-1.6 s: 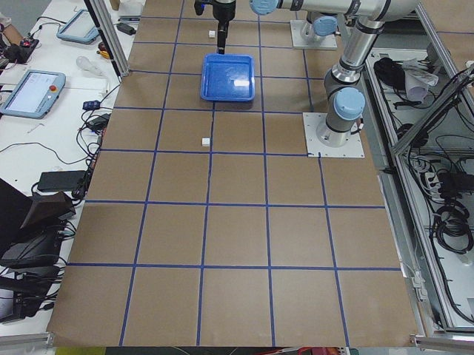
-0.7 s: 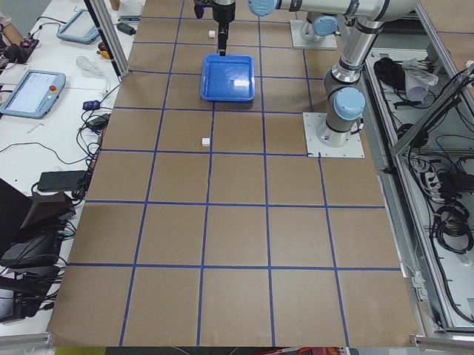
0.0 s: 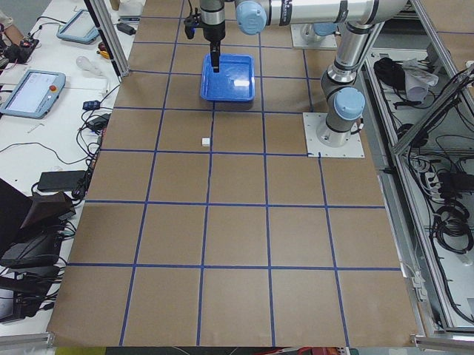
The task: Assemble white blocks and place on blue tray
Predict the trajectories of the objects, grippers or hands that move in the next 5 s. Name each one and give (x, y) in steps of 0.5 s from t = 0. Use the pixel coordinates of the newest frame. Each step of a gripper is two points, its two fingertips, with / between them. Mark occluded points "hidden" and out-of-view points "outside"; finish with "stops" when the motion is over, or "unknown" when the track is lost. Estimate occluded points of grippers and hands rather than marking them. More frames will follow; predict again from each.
small white block: (206, 142) (206, 142) (206, 142) (206, 142) (206, 142) (206, 142) (206, 142) (206, 141) (207, 131) (209, 121) hidden
robot's left gripper: (217, 73)/(217, 58) (200, 111)/(202, 96) (196, 134)/(199, 119) (202, 142)/(205, 127) (207, 148)/(209, 132) (209, 150)/(211, 134) (209, 149)/(210, 137) (207, 148)/(208, 137) (207, 145)/(207, 139) (211, 126)/(212, 120) (220, 95)/(221, 89)
robot's right gripper: outside outside outside outside outside outside outside outside (226, 4)/(213, 4) (221, 13)/(207, 14) (217, 21)/(203, 22)

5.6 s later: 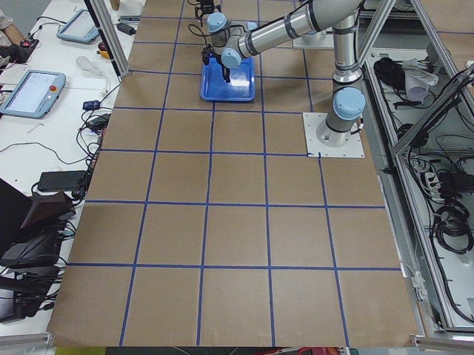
robot's left gripper: (229, 82)/(229, 77) (230, 82)/(229, 77) (230, 83)/(229, 78) (231, 85)/(230, 76) (227, 83)/(227, 72) (221, 87)/(220, 74) (220, 87)/(219, 74) (221, 89)/(220, 78) (225, 88)/(224, 84) (226, 86)/(226, 83) (228, 85)/(228, 82)
robot's right gripper: (219, 28)/(205, 30) (223, 33)/(209, 36) (223, 35)/(209, 36) (221, 35)/(209, 36) (220, 36)/(211, 37) (220, 36)/(211, 37) (218, 36)/(213, 37) (217, 32)/(212, 33) (217, 31)/(211, 31) (219, 42)/(213, 43) (224, 56)/(218, 56)

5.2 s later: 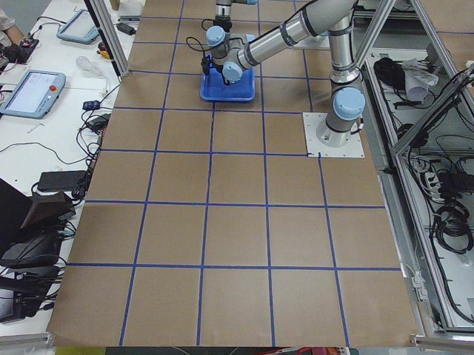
robot's right gripper: (226, 58)/(220, 58) (229, 63)/(223, 63) (233, 67)/(227, 66) (234, 69)/(227, 69) (232, 72)/(226, 72) (233, 73)/(226, 73) (233, 74)/(227, 74) (234, 75)/(228, 75) (237, 75)/(227, 75) (237, 75)/(226, 74) (235, 67)/(220, 64)

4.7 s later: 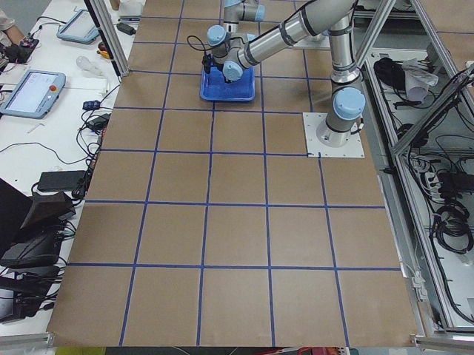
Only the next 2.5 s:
robot's left gripper: (230, 83)/(229, 81) (230, 83)/(229, 80) (226, 79)/(226, 77) (218, 75)/(218, 72) (210, 73)/(210, 68) (210, 64)/(211, 53)
robot's right gripper: (237, 73)/(224, 72) (234, 63)/(218, 60) (231, 40)/(218, 37) (226, 11)/(220, 5) outside outside

